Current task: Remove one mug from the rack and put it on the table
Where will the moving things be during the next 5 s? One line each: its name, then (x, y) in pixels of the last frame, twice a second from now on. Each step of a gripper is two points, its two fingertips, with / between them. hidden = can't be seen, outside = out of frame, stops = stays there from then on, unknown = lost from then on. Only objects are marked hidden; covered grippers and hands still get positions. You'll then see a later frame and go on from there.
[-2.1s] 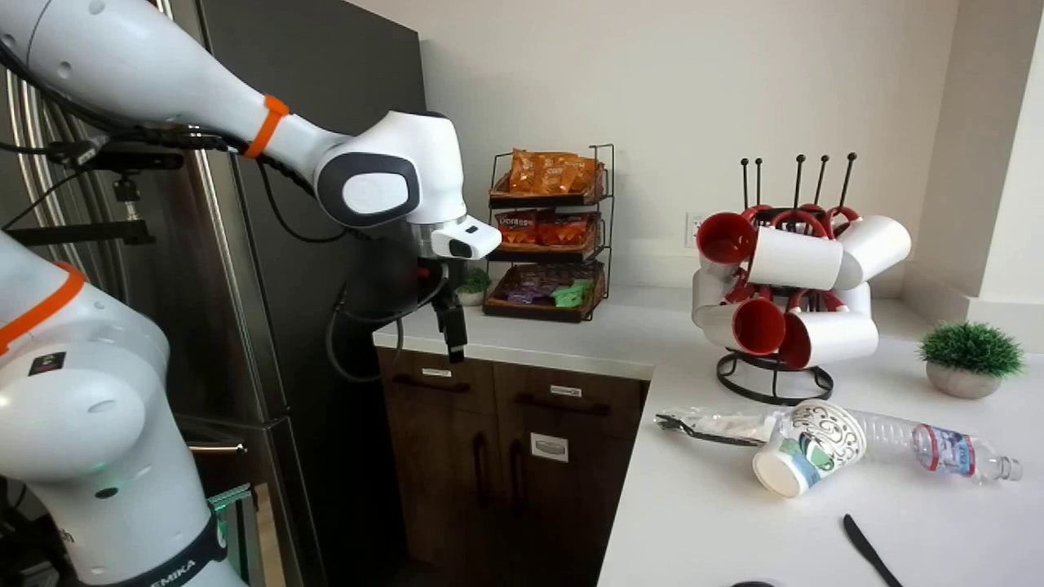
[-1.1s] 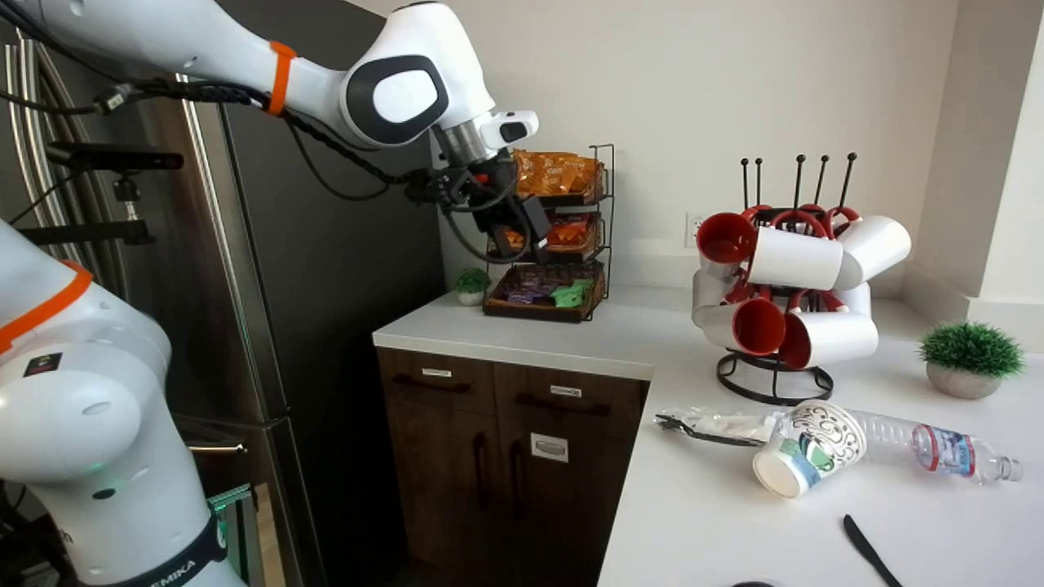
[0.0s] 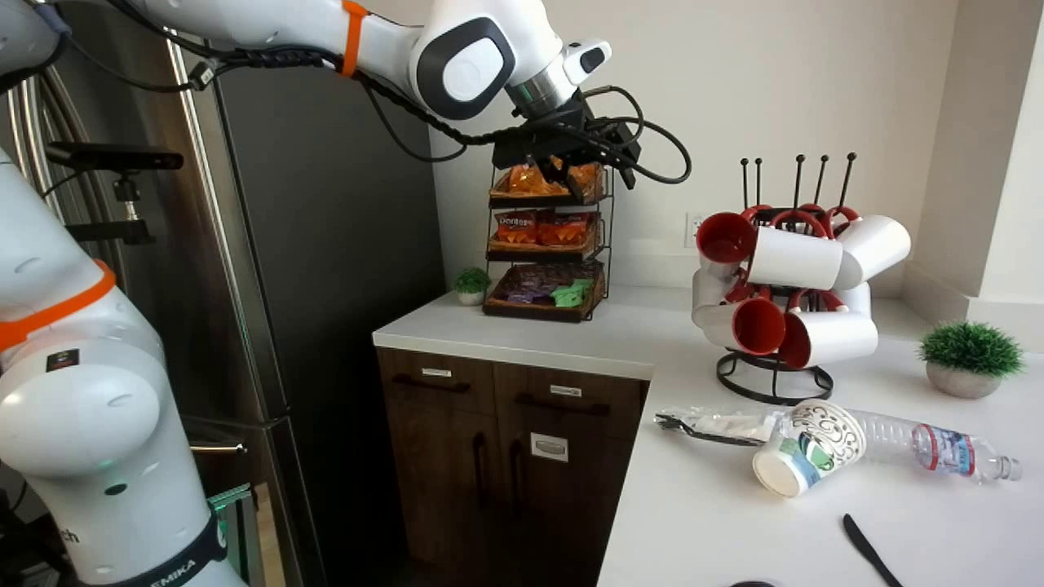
gripper: (632, 186)/(582, 197) (646, 181)/(596, 198) (660, 197)/(611, 210) (680, 196)/(629, 206) (698, 216)/(646, 223) (709, 229)/(657, 235) (718, 228)/(667, 233) (718, 233)/(676, 235) (715, 238)/(685, 239) (707, 241)/(698, 241) (707, 242)/(699, 242)

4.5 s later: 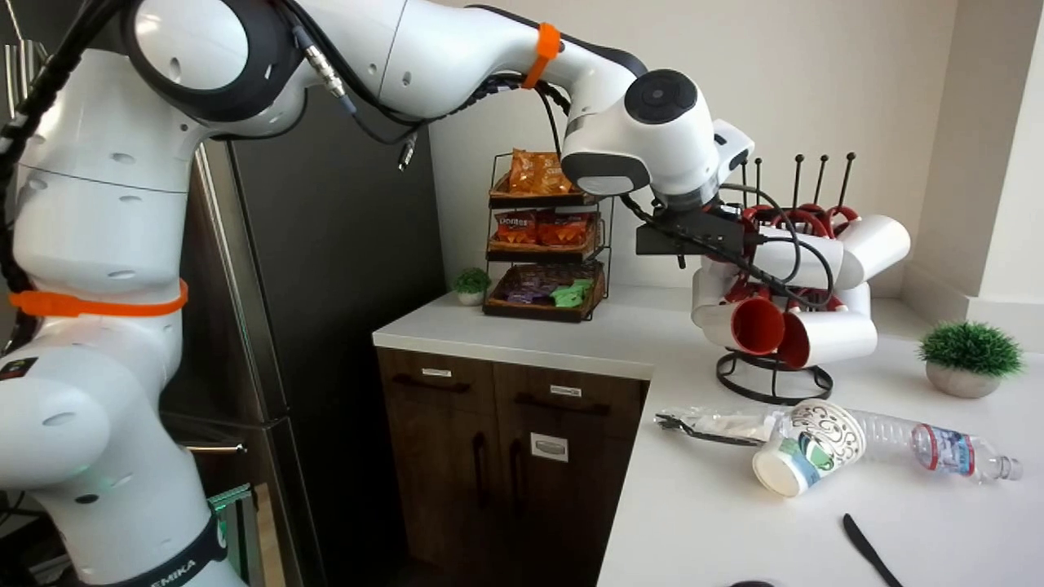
white mug with red interior: (726, 243) (726, 243) (726, 243) (727, 232) (727, 222) (727, 215) (726, 207) (727, 205) (731, 212) (732, 215) (732, 224)
gripper: (706, 241)/(698, 241) (707, 242)/(699, 242) (707, 241)/(699, 241) (706, 228)/(699, 228) (706, 214)/(698, 214) (705, 206)/(697, 206) (710, 187)/(702, 187) (711, 185)/(704, 184) (714, 190)/(706, 189) (714, 196)/(707, 194) (714, 205)/(706, 204)

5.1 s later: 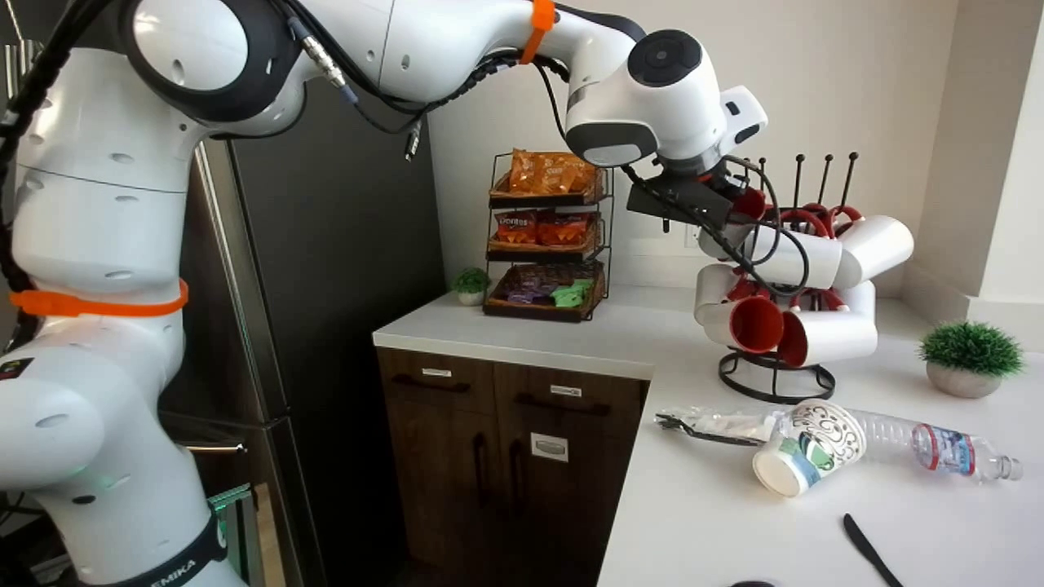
white mug with red interior: (732, 225) (732, 231) (733, 234) (734, 236) (734, 238) (735, 244) (735, 250) (736, 253) (736, 249) (735, 246) (732, 226)
gripper: (714, 207)/(706, 206) (714, 213)/(707, 212) (714, 214)/(707, 212) (714, 215)/(706, 213) (711, 224)/(705, 223) (723, 240)/(705, 236) (738, 258)/(697, 247) (734, 250)/(702, 243) (713, 242)/(707, 241) (713, 241)/(708, 240) (714, 218)/(709, 217)

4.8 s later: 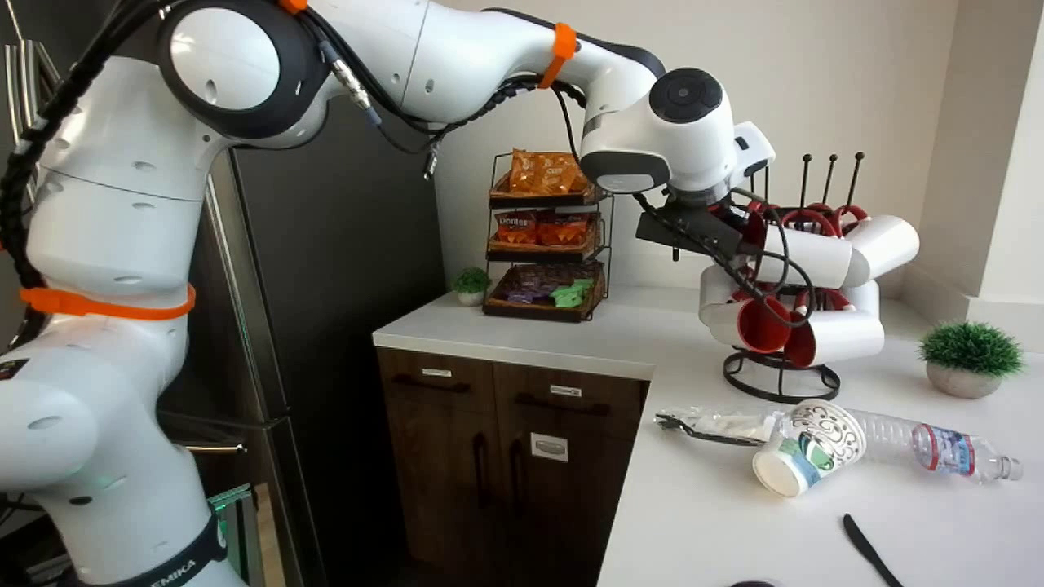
white mug with red interior: (734, 240) (729, 204) (724, 194) (724, 191) (725, 187) (722, 179) (698, 165) (678, 179) (675, 225) (694, 309) (708, 385)
gripper: (713, 234)/(707, 233) (709, 200)/(703, 198) (704, 187)/(699, 184) (706, 185)/(701, 181) (713, 182)/(709, 179) (702, 170)/(697, 167) (682, 157)/(677, 155) (654, 172)/(648, 171) (653, 208)/(645, 208) (673, 313)/(664, 312) (679, 359)/(670, 358)

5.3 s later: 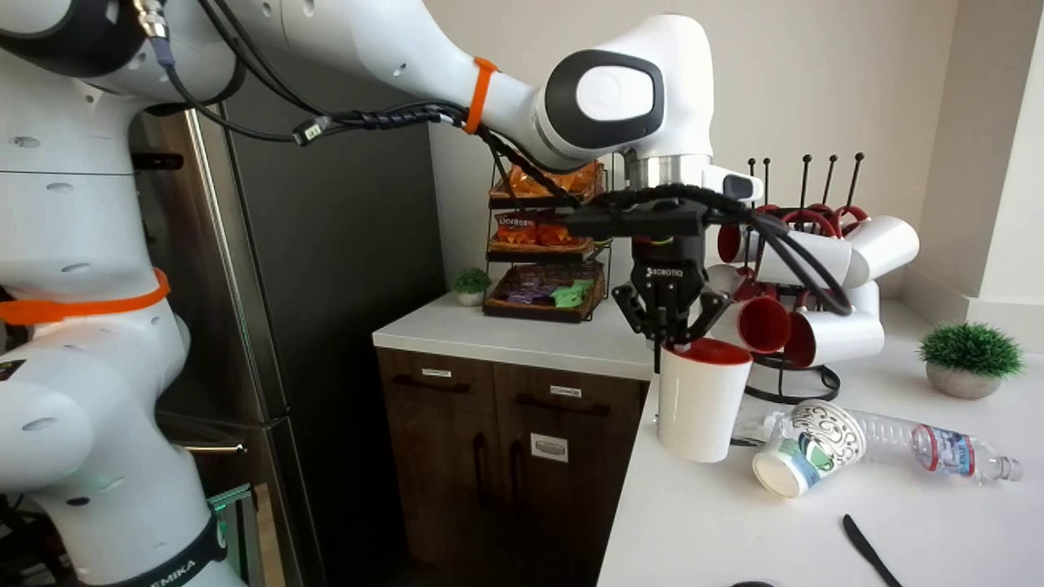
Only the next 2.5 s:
white mug with red interior: (701, 400) (725, 458) (765, 483) (781, 496) (798, 509) (798, 509)
gripper: (674, 375)/(666, 373) (698, 431)/(690, 428) (735, 452)/(726, 447) (759, 474)/(751, 469) (767, 478)/(753, 470) (797, 480)/(738, 452)

